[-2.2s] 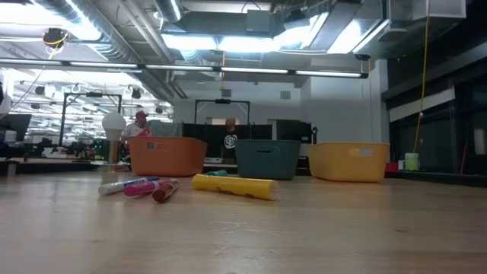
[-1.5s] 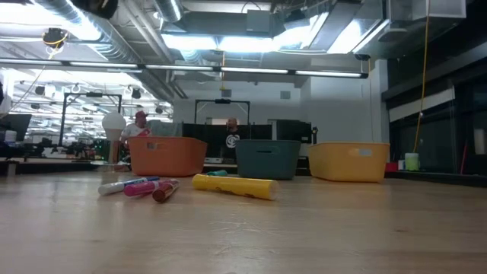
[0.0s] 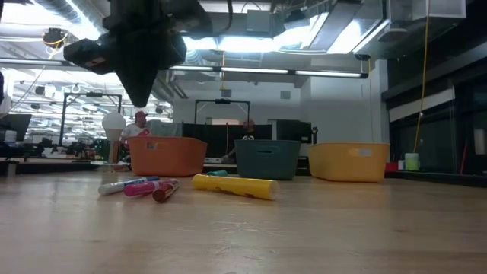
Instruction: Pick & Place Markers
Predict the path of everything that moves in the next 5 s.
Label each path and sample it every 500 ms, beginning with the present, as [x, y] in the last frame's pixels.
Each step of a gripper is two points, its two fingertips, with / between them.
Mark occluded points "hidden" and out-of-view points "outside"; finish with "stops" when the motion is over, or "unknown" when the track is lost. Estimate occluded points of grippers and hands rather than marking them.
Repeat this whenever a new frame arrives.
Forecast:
white marker with blue cap: [128, 185] [127, 185] [127, 185] [126, 185] [126, 184] [126, 184] [137, 152] [167, 99] [202, 46] [213, 44] [223, 41]
robot's left gripper: [140, 107]/[140, 107] [128, 134]/[146, 132] [120, 166]/[144, 168] [109, 186]/[133, 189] [111, 192]/[130, 194] [119, 194]/[122, 194] [128, 163]/[131, 163] [171, 92]/[173, 90] [210, 49]/[211, 47] [226, 45]/[228, 43] [232, 43]/[233, 42]

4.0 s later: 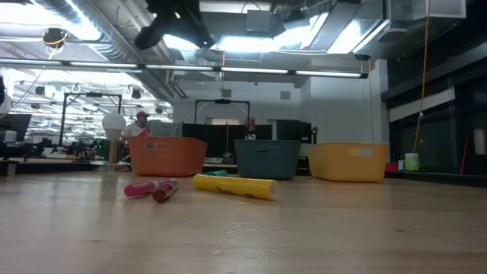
white marker with blue cap: [202, 46] [213, 44] [223, 41] [229, 33] [237, 35] [246, 60] [249, 85] [251, 91] [251, 89] [249, 91] [252, 121]
robot's left gripper: [210, 49]/[211, 47] [226, 45]/[228, 43] [232, 43]/[233, 42] [237, 35]/[238, 33] [244, 40]/[245, 39] [254, 68]/[255, 66] [258, 96]/[259, 95] [258, 106]/[259, 105] [255, 93]/[257, 92] [256, 102]/[257, 101] [258, 129]/[260, 128]

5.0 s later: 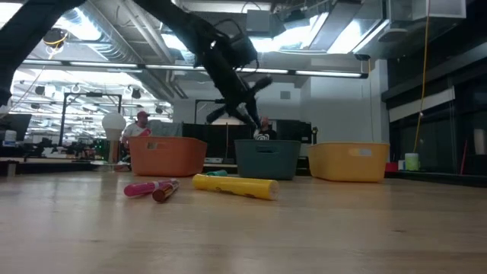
white marker with blue cap: [252, 121] [249, 130] [247, 138] hidden hidden hidden hidden hidden hidden hidden hidden
robot's left gripper: [258, 129]/[260, 128] [255, 153]/[256, 152] [254, 154]/[258, 151] [254, 153]/[260, 150] [255, 153]/[261, 150] [263, 147]/[263, 147] [286, 110]/[286, 110] [302, 78]/[302, 78] [307, 35]/[307, 35] outside outside

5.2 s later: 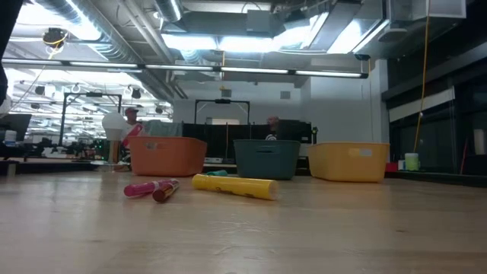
robot's left gripper: outside outside [260, 13]/[260, 12] [234, 33]/[234, 33] [219, 61]/[219, 61] [217, 93]/[217, 93] [211, 122]/[211, 122] [211, 144]/[211, 144] [215, 161]/[215, 161] [222, 164]/[226, 163] [213, 166]/[230, 163]

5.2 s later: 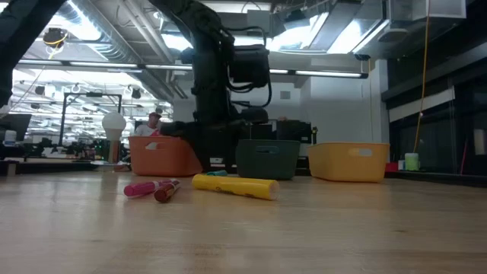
green marker: [216, 174] [215, 175] [216, 175] [219, 165] [232, 114] [255, 42] hidden hidden hidden hidden hidden
robot's left gripper: [209, 175]/[227, 173] [207, 182]/[224, 181] [211, 182]/[217, 182] [214, 175]/[220, 175] [234, 115]/[239, 113] [255, 42]/[259, 38] [272, 9]/[275, 4] outside outside outside outside

